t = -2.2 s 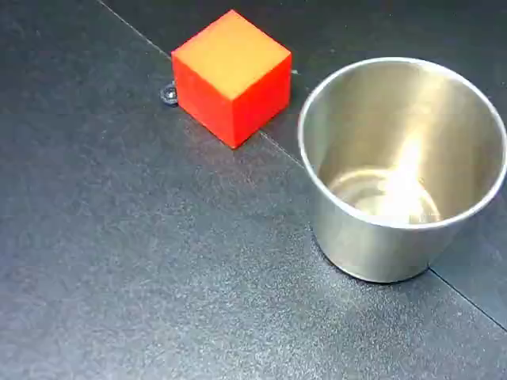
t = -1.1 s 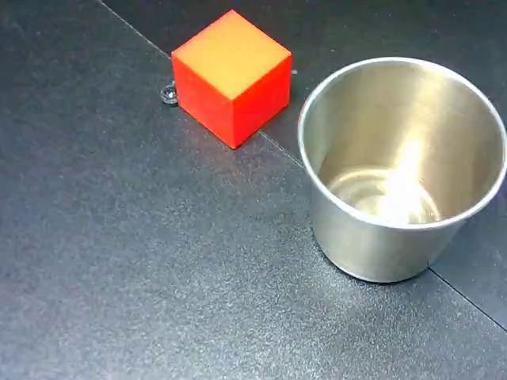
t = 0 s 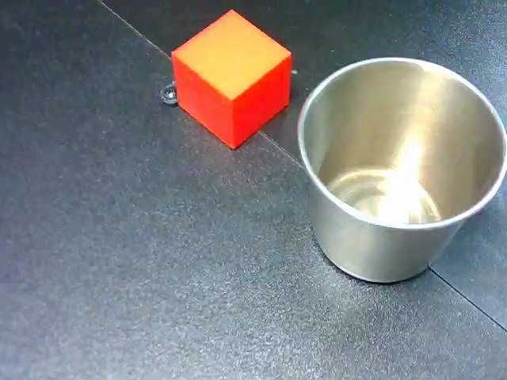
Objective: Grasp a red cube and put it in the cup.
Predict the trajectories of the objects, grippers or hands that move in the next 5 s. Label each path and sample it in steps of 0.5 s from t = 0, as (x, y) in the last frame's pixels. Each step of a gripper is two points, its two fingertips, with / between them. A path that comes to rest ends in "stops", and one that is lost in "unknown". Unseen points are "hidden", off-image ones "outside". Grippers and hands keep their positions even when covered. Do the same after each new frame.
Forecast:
red cube: (232, 78) (232, 78) (232, 78) (232, 78) (232, 78) (232, 78) (232, 78) (232, 78) (233, 61) hidden hidden
green gripper: outside outside outside outside (163, 92)/(283, 21) (163, 111)/(282, 36) (162, 137)/(280, 56) (174, 142)/(280, 64) (186, 117)/(275, 50) outside outside

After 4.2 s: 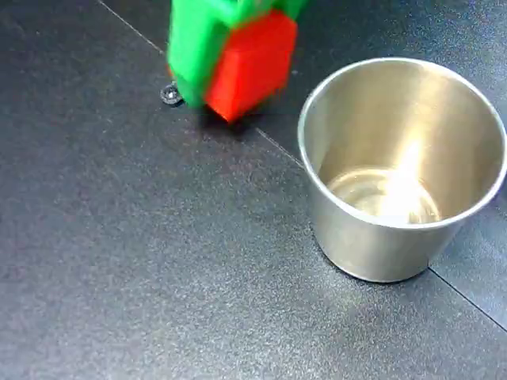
red cube: (233, 53) hidden hidden hidden (366, 2) (414, 26) (440, 53) (436, 73) (432, 93) stops
green gripper: (193, 104)/(273, 43) outside outside outside (302, 41)/(399, 0) (353, 83)/(446, 18) (382, 121)/(471, 41) (380, 140)/(466, 61) (377, 160)/(462, 81) stops

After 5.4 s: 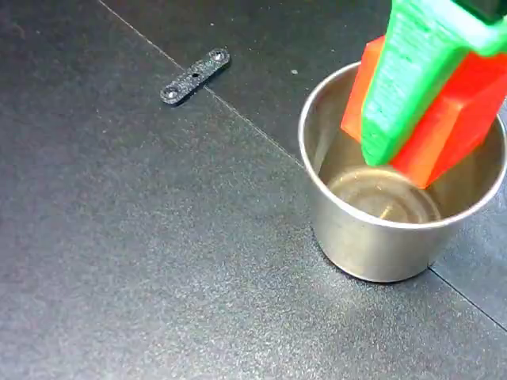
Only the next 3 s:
red cube: (430, 97) (414, 128) (397, 158) (384, 182) stops
steel cup: (398, 169) (395, 166) (391, 164) stops

